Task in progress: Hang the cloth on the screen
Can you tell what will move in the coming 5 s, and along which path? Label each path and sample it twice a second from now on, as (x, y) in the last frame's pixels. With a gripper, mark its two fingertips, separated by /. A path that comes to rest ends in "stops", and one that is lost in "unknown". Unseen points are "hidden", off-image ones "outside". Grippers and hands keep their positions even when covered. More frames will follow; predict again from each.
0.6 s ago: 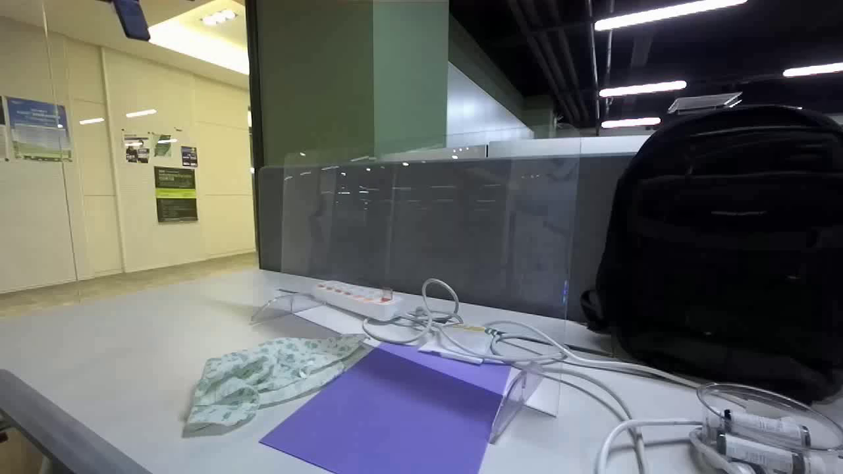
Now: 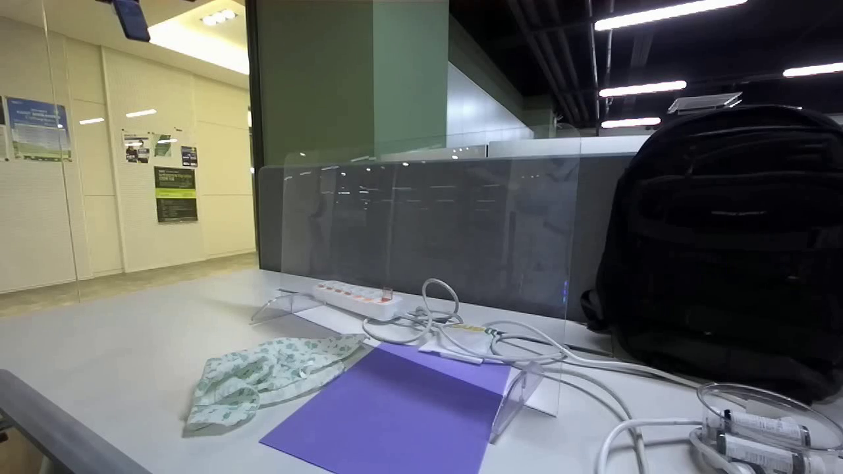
gripper: outside/(142, 37) outside/(142, 37) (202, 25)/(159, 60) (212, 35)/(170, 64) (231, 158)/(188, 156) (229, 233)/(180, 226) (232, 244)/(181, 238) (244, 270)/(199, 265) (237, 333)/(196, 321) (236, 372)/(200, 353) (232, 380)/(207, 364)

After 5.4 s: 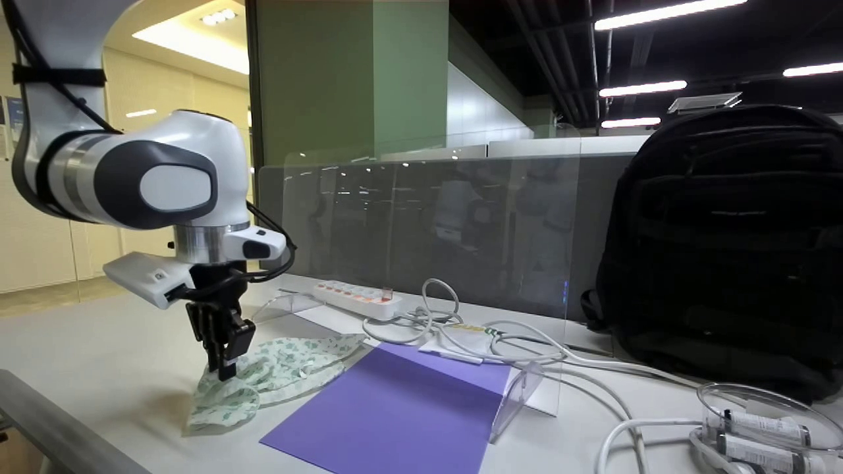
green floral cloth: (263, 374) (265, 373) (274, 358) (289, 290) (288, 282) (312, 232) (337, 183) (356, 153) (364, 160) (373, 167) (380, 171)
gripper: (229, 377)/(218, 370) (229, 367)/(229, 367) (269, 284)/(269, 283) (277, 196)/(277, 196) (292, 204)/(291, 203) (335, 159)/(334, 159) (349, 104)/(348, 104) (378, 57)/(377, 57) (406, 76)/(405, 76) (413, 108)/(413, 108) (435, 118)/(435, 118)

